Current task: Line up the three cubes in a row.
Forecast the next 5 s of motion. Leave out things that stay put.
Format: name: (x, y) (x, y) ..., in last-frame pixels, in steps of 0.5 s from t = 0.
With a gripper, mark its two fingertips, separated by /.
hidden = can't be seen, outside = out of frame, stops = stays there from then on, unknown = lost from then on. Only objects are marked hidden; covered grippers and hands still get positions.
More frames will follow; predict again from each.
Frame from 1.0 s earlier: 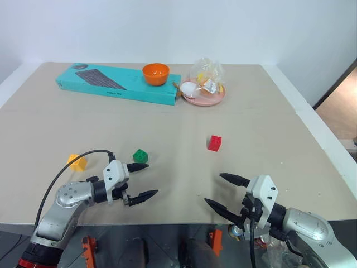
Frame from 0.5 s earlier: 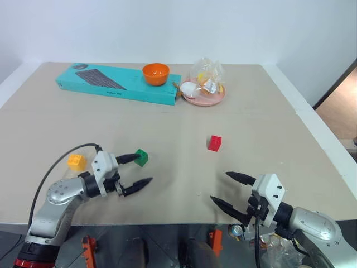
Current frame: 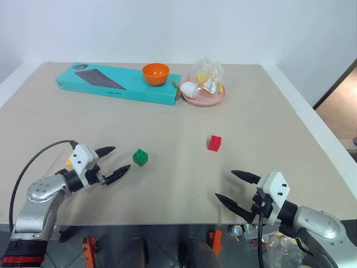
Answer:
red toy block: (214, 143) (214, 143) (214, 143) (212, 141) (209, 140) (186, 156) (182, 164) stops
green toy block: (139, 157) (139, 157) (139, 157) (139, 157) (139, 157) (139, 157) (139, 157) (139, 157) (139, 157) (144, 159) (149, 161)
left gripper: (116, 147)/(131, 165) (141, 155)/(147, 183) (157, 162)/(160, 193) (159, 163)/(162, 193) (159, 163)/(163, 193) (148, 164)/(155, 191) (145, 161)/(154, 188) (139, 154)/(152, 175) (131, 145)/(148, 159) (139, 149)/(153, 161) (150, 154)/(158, 166)
right gripper: (231, 171)/(215, 193) (232, 133)/(213, 150) (220, 129)/(210, 146) (213, 131)/(205, 146) (209, 133)/(204, 144) (184, 149)/(181, 162) (179, 154)/(177, 172) (179, 146)/(176, 170) (187, 133)/(175, 159) (187, 137)/(175, 163) (184, 144)/(174, 170)

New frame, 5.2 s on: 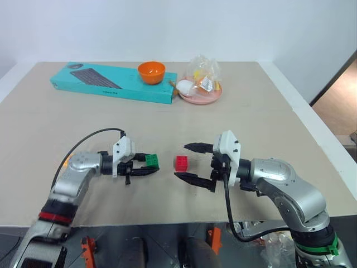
yellow toy block: (74, 164) (74, 164) (74, 164) (74, 164) (74, 164) (74, 164) (74, 163) (98, 163) (131, 164) (129, 164) (127, 168)
left gripper: (154, 156)/(160, 168) (157, 156)/(161, 169) (160, 157)/(163, 173) (145, 139)/(153, 157) (104, 115)/(124, 128) (63, 145)/(89, 145) (65, 158)/(88, 158) (94, 160)/(109, 164) (135, 160)/(141, 172) (137, 161)/(137, 173) (136, 163)/(136, 177)
right gripper: (184, 146)/(173, 173) (186, 145)/(176, 172) (188, 147)/(178, 173) (189, 148)/(179, 174) (192, 146)/(182, 172) (197, 143)/(187, 167) (198, 144)/(188, 168) (200, 146)/(189, 170) (199, 146)/(189, 171) (199, 147)/(191, 175) (200, 148)/(193, 175)

